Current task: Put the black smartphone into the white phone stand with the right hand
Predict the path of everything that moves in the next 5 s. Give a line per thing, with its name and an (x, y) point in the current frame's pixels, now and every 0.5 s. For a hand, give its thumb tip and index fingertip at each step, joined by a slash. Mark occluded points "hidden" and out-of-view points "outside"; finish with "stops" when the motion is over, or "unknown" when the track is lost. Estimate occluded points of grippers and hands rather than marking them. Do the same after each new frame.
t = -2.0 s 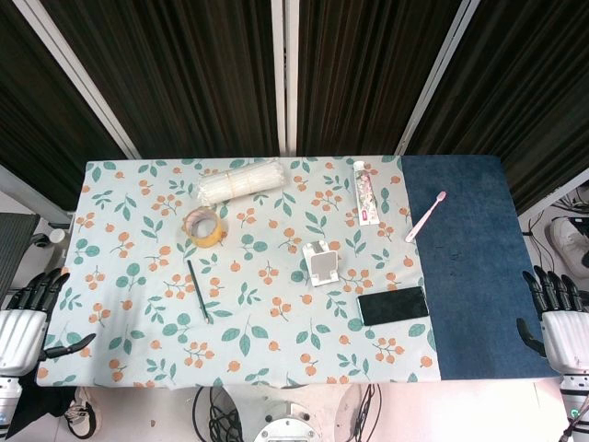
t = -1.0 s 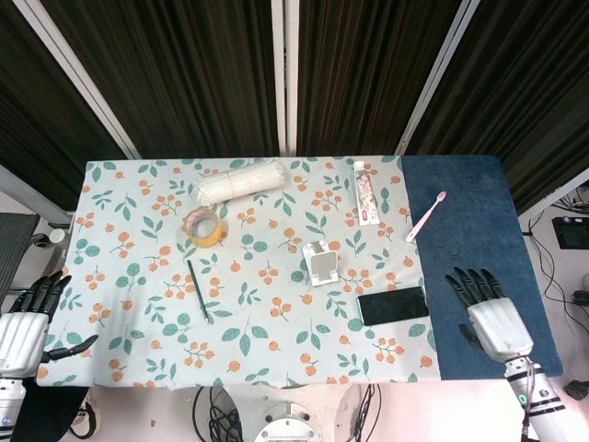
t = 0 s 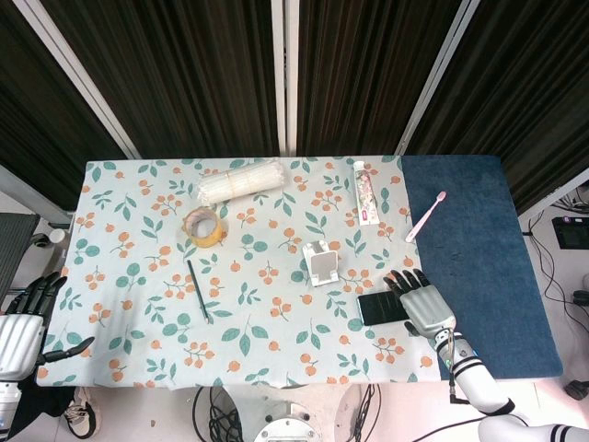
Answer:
black smartphone: (393, 306) (393, 306) (393, 306) (392, 306) (390, 305) (388, 302) (388, 300) (390, 283) (391, 243) (364, 223) (337, 242)
right robot hand: (406, 323)/(384, 278) (401, 322)/(381, 283) (400, 321)/(386, 286) (399, 321)/(385, 286) (396, 320)/(382, 285) (395, 317)/(382, 283) (394, 315)/(382, 281) (396, 298)/(384, 264) (402, 257)/(387, 225) (377, 236)/(341, 221) (357, 242)/(318, 230)

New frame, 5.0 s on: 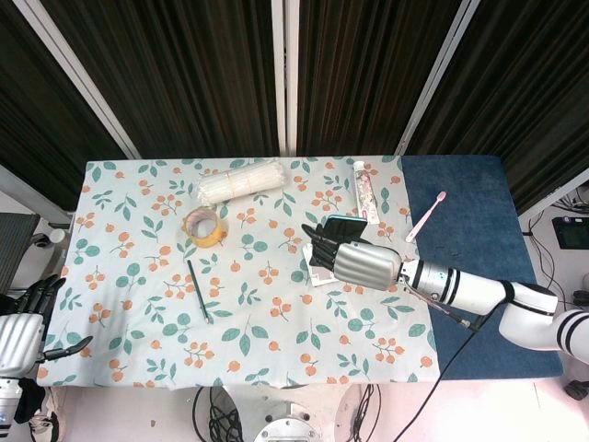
black smartphone: (337, 242) (332, 248) (333, 248) (331, 250) (329, 252) stops
right robot hand: (357, 242)/(318, 230) (354, 242)/(311, 239) (355, 241)/(311, 241) (352, 244)/(310, 243) (349, 246)/(307, 245) (347, 249)/(306, 248) (344, 251)/(304, 250) (344, 251)/(304, 250) (347, 246)/(298, 246) (347, 243)/(304, 239) (401, 266)/(385, 243)

